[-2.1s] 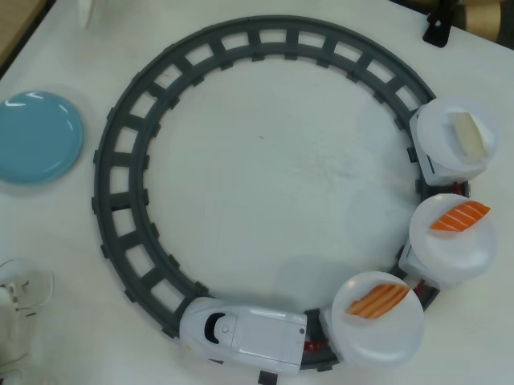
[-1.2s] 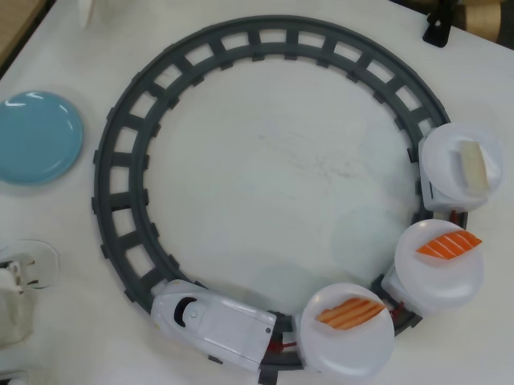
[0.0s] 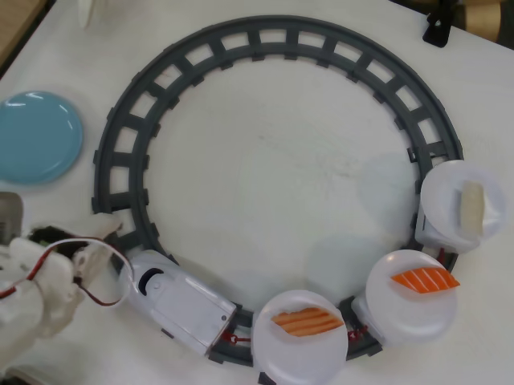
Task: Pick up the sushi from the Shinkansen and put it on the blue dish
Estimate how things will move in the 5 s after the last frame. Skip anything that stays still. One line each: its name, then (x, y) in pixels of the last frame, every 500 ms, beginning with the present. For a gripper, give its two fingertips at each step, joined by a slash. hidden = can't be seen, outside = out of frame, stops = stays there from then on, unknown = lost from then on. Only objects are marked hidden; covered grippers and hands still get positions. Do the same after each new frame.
orange sushi with dark stripes: (307, 322) (289, 322) (271, 321) (253, 317) (235, 312) (217, 306) (205, 299) (190, 291) (179, 283) (172, 277) (167, 285)
salmon sushi with white stripes: (425, 280) (412, 293) (398, 304) (384, 313) (367, 322) (350, 329) (332, 333) (313, 336) (297, 337) (284, 337) (273, 336)
pale white sushi: (472, 209) (467, 227) (461, 244) (454, 260) (444, 274) (433, 289) (421, 302) (407, 313) (393, 321) (382, 327) (373, 332)
white toy Shinkansen locomotive: (177, 302) (165, 290) (152, 276) (142, 262) (134, 248) (126, 234) (120, 219) (117, 204) (116, 189) (115, 177) (114, 169)
train car with white plate: (300, 338) (279, 338) (259, 336) (241, 333) (223, 327) (206, 320) (191, 312) (177, 302) (166, 293) (157, 286) (150, 277)
train car with white plate: (410, 297) (396, 308) (381, 317) (364, 324) (347, 330) (329, 335) (310, 338) (292, 338) (276, 338) (263, 336) (252, 334)
train car with white plate: (462, 204) (458, 221) (453, 237) (446, 252) (438, 265) (428, 278) (416, 291) (404, 302) (392, 310) (382, 317) (373, 321)
white robot gripper: (105, 253)/(117, 221) (145, 266)/(161, 237) (189, 306)/(206, 281) (189, 310)/(208, 281) (191, 309)/(211, 277) (196, 311)/(217, 274) (197, 309)/(225, 265) (180, 298)/(201, 264) (163, 289)/(178, 261) (154, 284)/(164, 261) (149, 290)/(161, 270)

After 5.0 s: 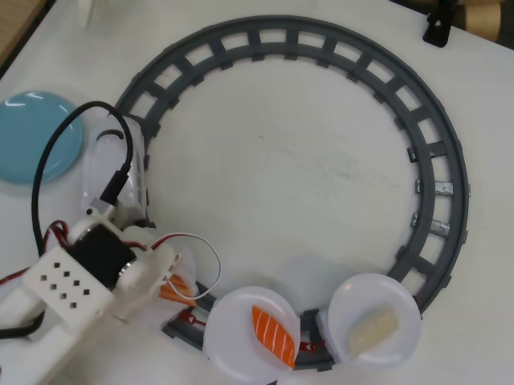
orange sushi with dark stripes: (167, 285) (139, 245) (98, 211) (54, 162) (13, 140) (20, 145) (27, 150) (19, 145) stops
salmon sushi with white stripes: (273, 336) (255, 333) (236, 328) (217, 321) (198, 312) (182, 302) (167, 290) (153, 277) (140, 261) (131, 246) (123, 230)
pale white sushi: (373, 332) (355, 338) (334, 342) (313, 346) (291, 347) (270, 345) (250, 342) (230, 337) (209, 329) (192, 319) (175, 308)
white toy Shinkansen locomotive: (114, 169) (115, 154) (118, 139) (122, 124) (128, 111) (135, 99) (144, 87) (153, 77) (165, 67) (177, 58) (189, 50)
train car with white plate: (150, 277) (137, 261) (128, 245) (121, 229) (115, 212) (111, 196) (109, 179) (109, 162) (111, 146) (115, 131) (120, 116)
train car with white plate: (252, 334) (234, 330) (216, 323) (199, 314) (182, 303) (168, 292) (154, 279) (142, 265) (132, 250) (125, 235) (118, 219)
train car with white plate: (373, 321) (356, 328) (338, 334) (319, 337) (299, 338) (279, 338) (259, 336) (241, 332) (221, 326) (204, 317) (188, 308)
white robot gripper: (149, 290)/(161, 270) (120, 253)/(127, 233) (78, 222)/(81, 200) (44, 180)/(44, 158) outside (11, 160)/(5, 137) (19, 168)/(10, 140) (14, 160)/(2, 123) (6, 159)/(0, 120) outside outside

